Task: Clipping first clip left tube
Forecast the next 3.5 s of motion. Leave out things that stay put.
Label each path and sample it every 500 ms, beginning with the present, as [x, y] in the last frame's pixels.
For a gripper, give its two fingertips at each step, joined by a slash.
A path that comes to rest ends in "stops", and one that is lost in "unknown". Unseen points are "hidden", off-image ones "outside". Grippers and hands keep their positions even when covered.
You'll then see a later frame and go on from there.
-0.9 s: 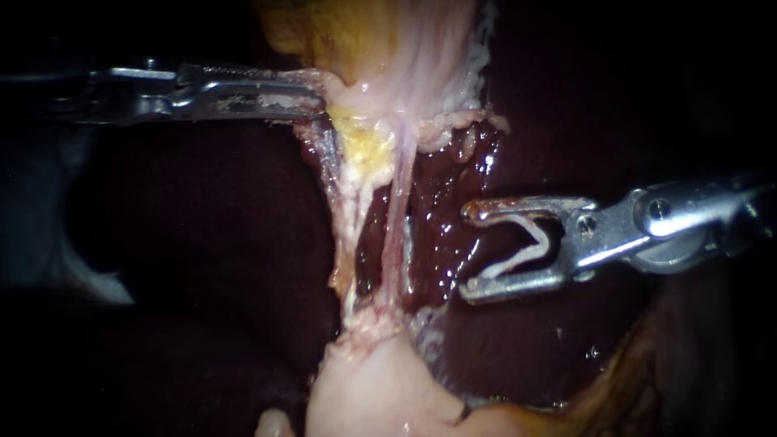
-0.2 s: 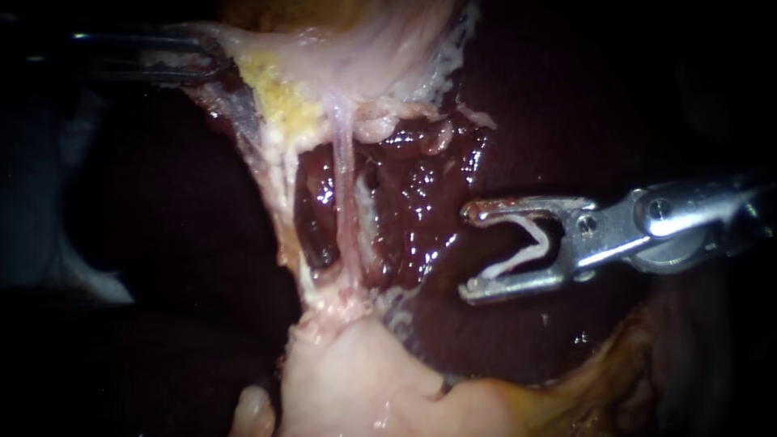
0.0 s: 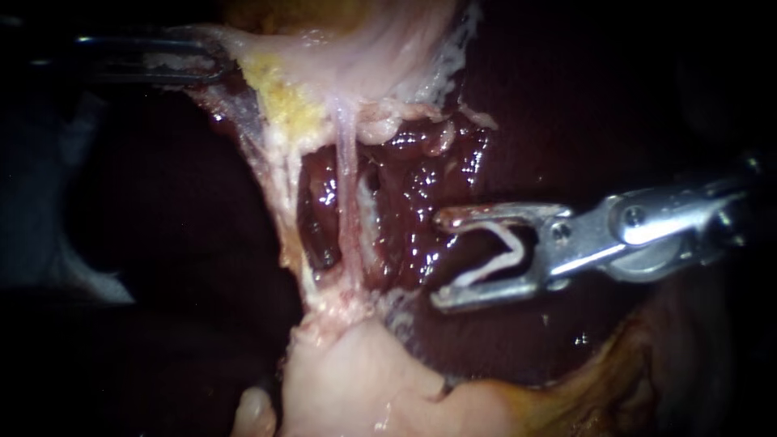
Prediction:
white surgical clip: [492, 252] [387, 278] [364, 272] [317, 294] [285, 313] [262, 328] [253, 330] [254, 325]
whitish cystic duct: [282, 208] [285, 210] [287, 211] [287, 215] [282, 220] [271, 228] stops
right gripper: [437, 217]/[433, 301] [341, 248]/[329, 324] [321, 244]/[312, 314] [276, 267]/[269, 337] [246, 288]/[236, 357] [225, 304]/[211, 373] [217, 309]/[202, 374] [216, 312]/[204, 353]

